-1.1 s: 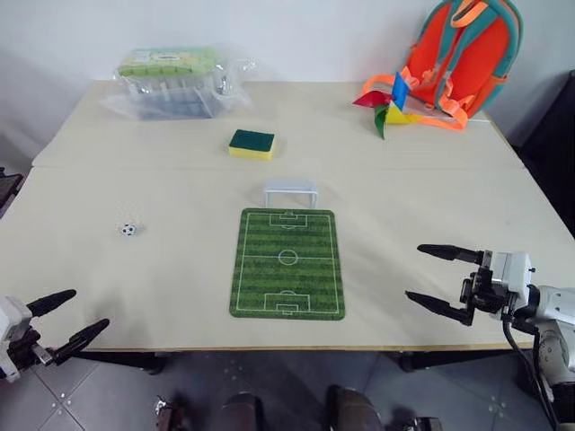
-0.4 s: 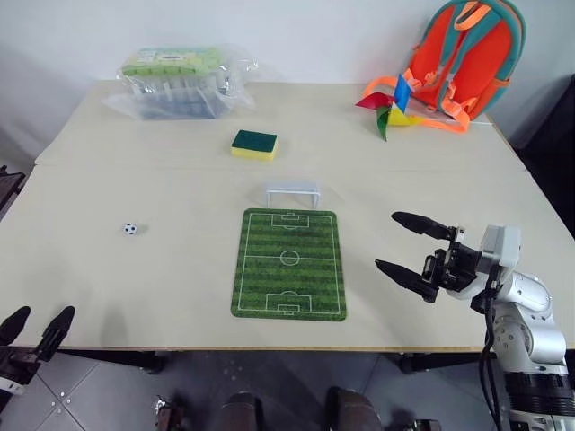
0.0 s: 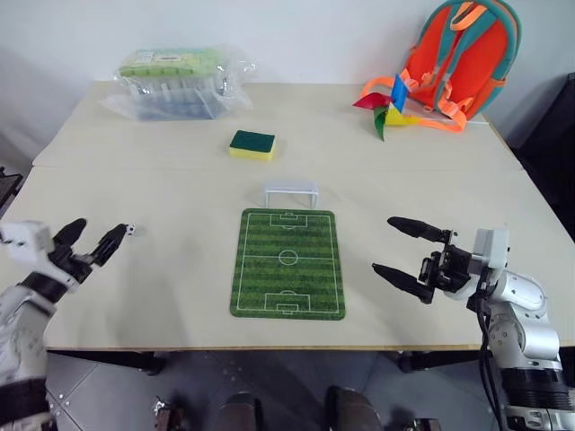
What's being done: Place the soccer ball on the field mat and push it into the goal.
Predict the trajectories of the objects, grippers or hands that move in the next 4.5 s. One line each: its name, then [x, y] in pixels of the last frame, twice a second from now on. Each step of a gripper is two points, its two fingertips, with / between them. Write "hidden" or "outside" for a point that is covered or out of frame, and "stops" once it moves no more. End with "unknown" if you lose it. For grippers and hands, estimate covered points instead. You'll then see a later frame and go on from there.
small black and white soccer ball: [129, 230] [124, 231] [162, 215] [243, 252] [293, 298] [296, 294] [296, 293] [296, 293] [298, 281] [301, 263]
left gripper: [85, 220]/[125, 225] [123, 219]/[150, 224] [166, 207]/[176, 214] [252, 245]/[257, 258] [303, 291]/[305, 309] [307, 282]/[310, 312] [285, 290]/[289, 319] [275, 318]/[276, 333] [308, 296]/[308, 304] [314, 266]/[315, 272]
right gripper: [387, 220]/[372, 265] [391, 224]/[373, 266] [411, 233]/[391, 274] [431, 257]/[415, 302] [441, 278]/[428, 326] [430, 281]/[421, 332] [420, 281]/[413, 335] [412, 282]/[407, 337] [416, 287]/[410, 340] [423, 287]/[413, 340]

